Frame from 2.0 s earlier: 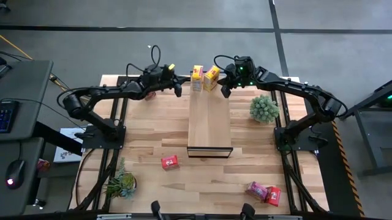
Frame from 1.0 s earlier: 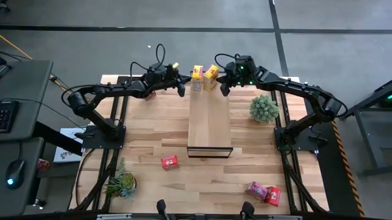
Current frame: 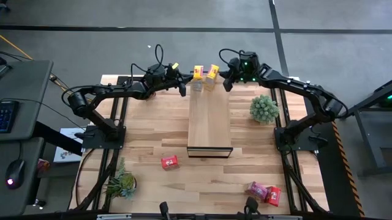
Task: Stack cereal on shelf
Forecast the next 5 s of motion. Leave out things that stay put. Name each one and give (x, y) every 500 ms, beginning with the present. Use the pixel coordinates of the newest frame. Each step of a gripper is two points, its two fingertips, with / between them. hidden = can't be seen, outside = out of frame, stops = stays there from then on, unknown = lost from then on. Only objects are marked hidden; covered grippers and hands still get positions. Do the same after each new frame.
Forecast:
robot's right gripper: (219, 75)/(219, 75) (215, 74)/(215, 74) (214, 75)/(214, 75) (215, 83)/(215, 83) (214, 86)/(214, 86) (214, 84)/(214, 84) (213, 80)/(213, 80) (211, 85)/(211, 85) (212, 82)/(212, 82) (212, 82)/(212, 82) (220, 80)/(220, 80)

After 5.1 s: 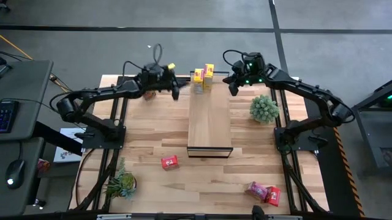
robot's left gripper: (189, 84)/(189, 84) (197, 92)/(197, 92) (200, 87)/(200, 87) (196, 89)/(196, 89) (191, 86)/(191, 86) (189, 78)/(190, 84) (157, 71)/(165, 82) (141, 79)/(151, 85) (141, 83)/(150, 89) (142, 87)/(150, 94) (144, 89)/(150, 94)
robot's right gripper: (222, 81)/(222, 81) (225, 80)/(225, 80) (225, 80)/(225, 80) (228, 81)/(228, 81) (234, 83)/(234, 83) (234, 83)/(234, 83) (235, 86)/(235, 86) stops

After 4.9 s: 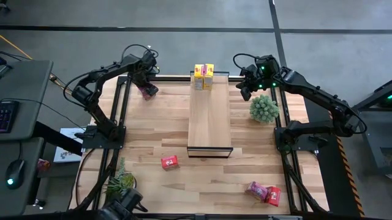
purple cereal box: (146, 90) (159, 92) (178, 94) (197, 99) stops
robot's left gripper: (143, 88)/(149, 93) (146, 85)/(149, 88) (162, 90)/(163, 95) (196, 97)/(196, 102) (199, 95)/(199, 103) (200, 91)/(200, 103) (203, 88)/(203, 100) (199, 78)/(201, 90) (193, 75)/(195, 80) (182, 84)/(182, 84) (178, 84)/(178, 84)
robot's right gripper: (235, 86)/(235, 86) (235, 86)/(235, 86) (235, 86)/(235, 86) (235, 86)/(235, 86) (235, 86)/(235, 86) (235, 86)/(235, 86) (235, 86)/(235, 86) (235, 86)/(235, 86) (232, 92)/(232, 92) (223, 109)/(223, 109) (222, 108)/(222, 108)

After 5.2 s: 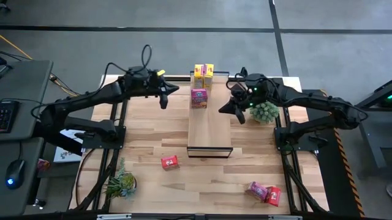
robot's left gripper: (179, 88)/(179, 88) (191, 89)/(191, 89) (193, 91)/(193, 91) (194, 97)/(194, 97) (193, 96)/(193, 96) (195, 99)/(195, 99) (181, 91)/(181, 91) (185, 99)/(185, 99) (188, 98)/(188, 98) (188, 98)/(188, 98) (180, 86)/(180, 86)
robot's right gripper: (219, 112)/(219, 112) (208, 108)/(208, 108) (206, 107)/(206, 107) (205, 101)/(205, 101) (206, 94)/(206, 94) (205, 92)/(205, 92) (208, 103)/(208, 103) (205, 105)/(205, 105) (204, 103)/(204, 103) (208, 102)/(208, 102) (225, 103)/(225, 103)

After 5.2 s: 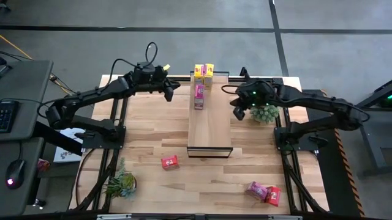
purple cereal box: (257, 191) (257, 191) (257, 191) hidden hidden hidden (257, 191) (242, 177) (228, 162) (222, 111) (222, 99)
robot's left gripper: (179, 84)/(180, 85) (177, 79)/(182, 83) (178, 71)/(182, 76) (166, 74)/(169, 82) stops
robot's right gripper: (229, 103)/(229, 103) (237, 109)/(237, 109) (232, 111)/(232, 109) (240, 154)/(246, 151) (255, 192)/(263, 184) (255, 195)/(263, 186) (256, 196)/(264, 186) (257, 195)/(262, 187) (247, 190)/(249, 187) (227, 107)/(231, 105) (222, 101)/(227, 100)

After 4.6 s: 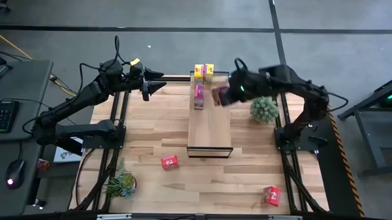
purple cereal box: (222, 96) (222, 100) (216, 98) (213, 97) stops
robot's left gripper: (164, 74)/(166, 82) (164, 75)/(166, 82) (164, 75)/(166, 82) (164, 75)/(166, 82) (164, 75)/(166, 82) (164, 75)/(166, 82) (164, 75)/(166, 82) (164, 75)/(166, 82) (164, 75)/(166, 83) (163, 93)/(163, 100) (156, 133)/(156, 139)
robot's right gripper: (225, 98)/(229, 97) (221, 102)/(225, 102) (216, 101)/(219, 101) (215, 99)/(219, 99) (209, 98)/(218, 98) (208, 94)/(218, 94) (226, 88)/(232, 86) (218, 94)/(219, 94) (216, 99)/(216, 99) (228, 100)/(228, 100) (248, 100)/(248, 100)

